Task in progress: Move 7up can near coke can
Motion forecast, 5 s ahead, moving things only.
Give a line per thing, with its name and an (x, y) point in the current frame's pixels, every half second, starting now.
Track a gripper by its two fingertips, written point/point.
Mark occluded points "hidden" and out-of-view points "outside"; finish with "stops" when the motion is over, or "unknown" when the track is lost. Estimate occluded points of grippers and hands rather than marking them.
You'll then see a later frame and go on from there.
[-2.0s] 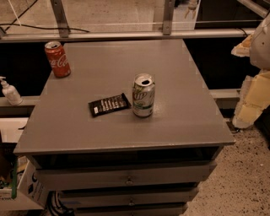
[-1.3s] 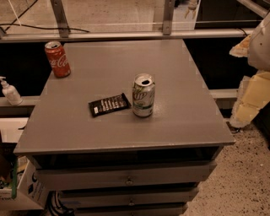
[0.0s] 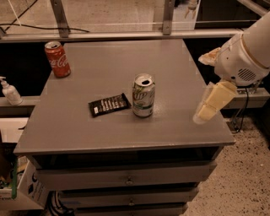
7up can: (143, 95) (143, 95) (143, 95) (143, 95) (143, 95) (143, 95) (143, 95) (143, 95) (143, 95) (139, 85) (136, 75)
robot gripper: (197, 121)/(200, 59) (187, 129)/(190, 70) (175, 131)/(180, 77) (167, 128)/(174, 77) (163, 126)/(171, 77) (161, 125)/(169, 76) (155, 121)/(163, 73) (145, 120)/(153, 74) (135, 117)/(142, 78) (131, 102)/(137, 71) (126, 87)/(131, 63)

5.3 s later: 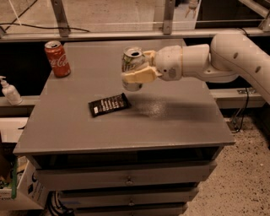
7up can: (133, 69) (122, 61) (107, 62) (92, 66) (82, 64) (72, 62) (71, 61) (74, 60) (77, 59) stops
robot gripper: (123, 77)/(128, 59) (112, 69)/(117, 50) (97, 70)/(101, 52) (81, 74)/(86, 56) (72, 72)/(76, 55) (62, 69)/(67, 53) (61, 67)/(65, 52) (64, 66)/(69, 51) (67, 65)/(72, 51) stops

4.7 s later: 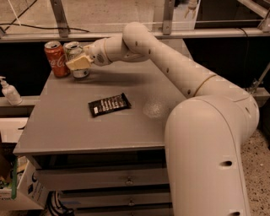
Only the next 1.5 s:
robot gripper: (67, 65)/(72, 51) (67, 66)/(72, 50) (69, 71)/(81, 50) (72, 76)/(90, 49)

